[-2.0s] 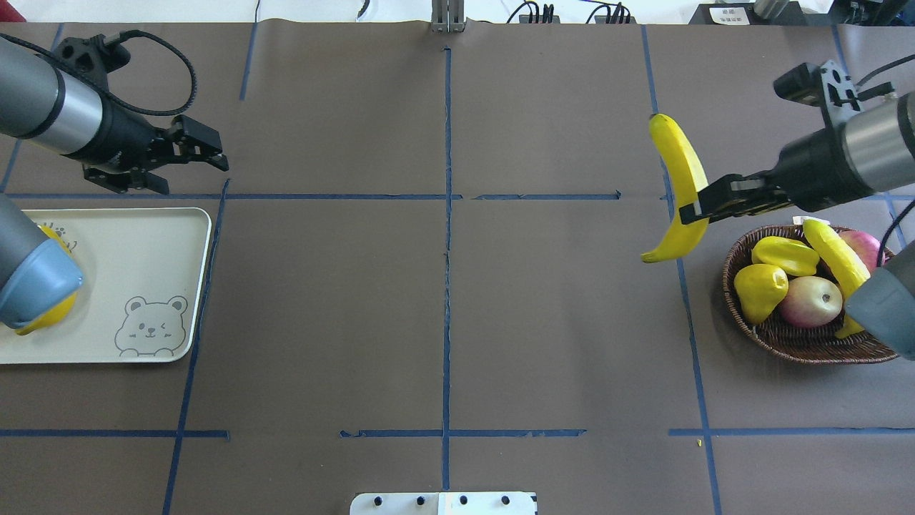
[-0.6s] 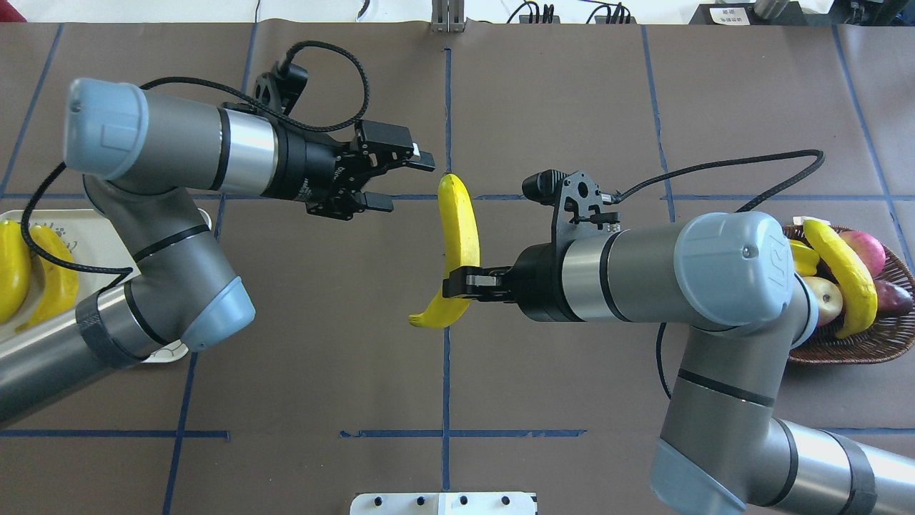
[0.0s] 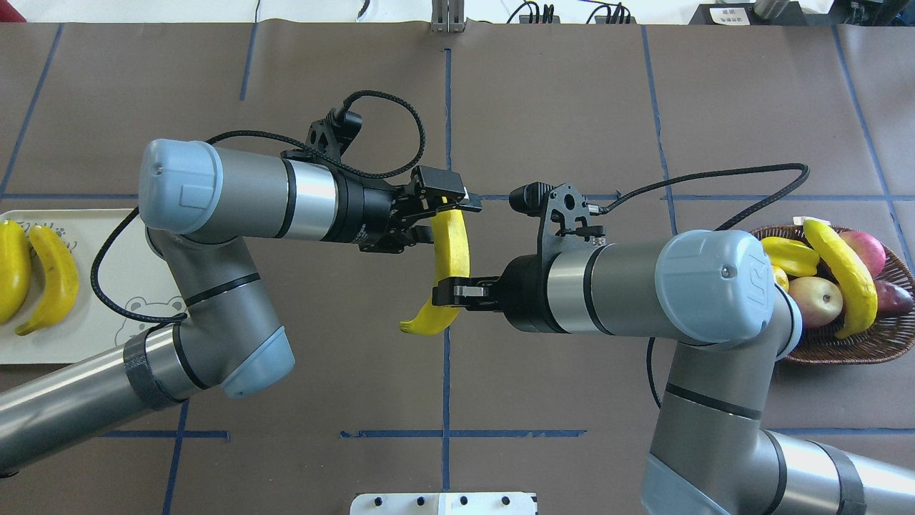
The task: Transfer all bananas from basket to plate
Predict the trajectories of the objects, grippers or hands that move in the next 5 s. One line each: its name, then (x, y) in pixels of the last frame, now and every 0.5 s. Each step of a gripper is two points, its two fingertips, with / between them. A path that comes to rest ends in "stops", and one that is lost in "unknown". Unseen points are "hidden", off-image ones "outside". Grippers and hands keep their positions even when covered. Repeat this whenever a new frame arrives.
yellow banana: (446, 266) (445, 269) (432, 255) (332, 235) (161, 238) (144, 246) (127, 253) (110, 260) stops
robot's left gripper: (437, 235)/(477, 203) (453, 229)/(467, 218) (440, 215)/(454, 203) (307, 180)/(320, 167) (166, 206)/(181, 196) (118, 225)/(134, 216) (103, 227)/(121, 219) (88, 216)/(135, 193) (77, 191)/(123, 163) (110, 180)/(156, 153) (125, 189)/(171, 163)
robot's right gripper: (437, 296)/(458, 297) (434, 297)/(458, 299) (422, 293)/(478, 300) (449, 267)/(508, 278) (495, 240)/(556, 255) (515, 233)/(576, 248) (520, 227)/(581, 242) (560, 226)/(622, 235) (713, 220)/(775, 216) (827, 243)/(886, 235) (862, 276)/outside

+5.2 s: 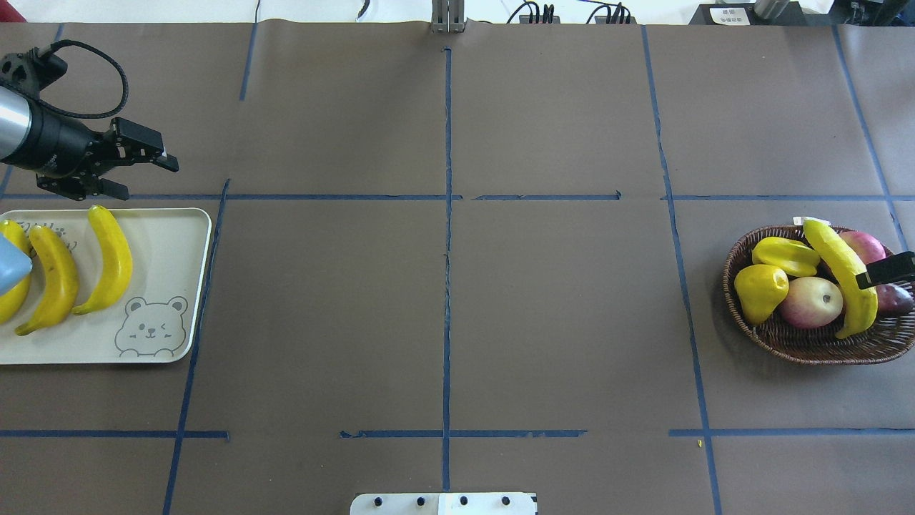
bright yellow banana: (846, 275) (846, 275) (847, 274) (867, 250) (882, 218) (731, 198) (580, 179) (515, 196) (463, 218) (457, 232) (446, 234)
robot's left gripper: (129, 192)/(176, 167) (141, 200)/(188, 176) (141, 200)/(188, 176) (142, 200)/(189, 176) (144, 199)/(190, 174) (172, 189)/(218, 159) (274, 180)/(313, 140) (363, 195)/(405, 154) (413, 198)/(458, 162) (435, 219)/(482, 185) (442, 221)/(481, 193)
robot's right gripper: (860, 282)/(913, 278) (839, 299)/(890, 294) (847, 302)/(875, 299) (870, 281)/(890, 279) (897, 248)/outside (747, 188)/(764, 191) (570, 204)/(588, 211) (485, 236)/(503, 242) (451, 253)/(470, 258) stops

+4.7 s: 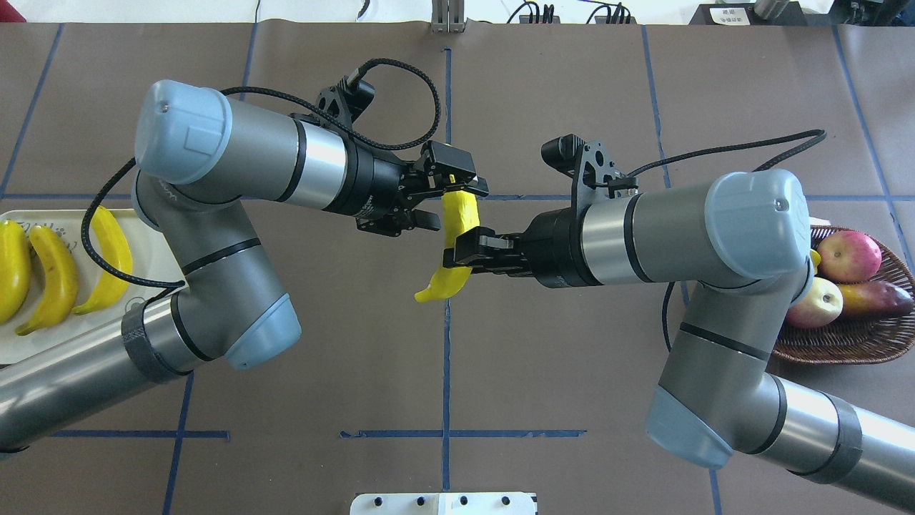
bright yellow banana: (456, 237) (436, 230) (417, 223) (397, 215) (284, 223) (185, 238) (149, 268) (150, 276) stops
robot's left gripper: (437, 222)/(483, 189) (454, 215)/(474, 202) (454, 214)/(471, 202) (404, 193)/(420, 180) (256, 189)/(275, 180) (168, 230)/(189, 223) (149, 251)/(170, 245) (130, 255)/(184, 242) (92, 211)/(152, 203) outside outside
robot's right gripper: (447, 258)/(467, 263) (446, 260)/(466, 265) (437, 256)/(485, 269) (463, 239)/(513, 254) (591, 213)/(639, 222) (711, 211)/(764, 203) (763, 195)/(816, 185) (781, 183)/(836, 176) (827, 168)/(887, 164) (914, 162)/outside outside

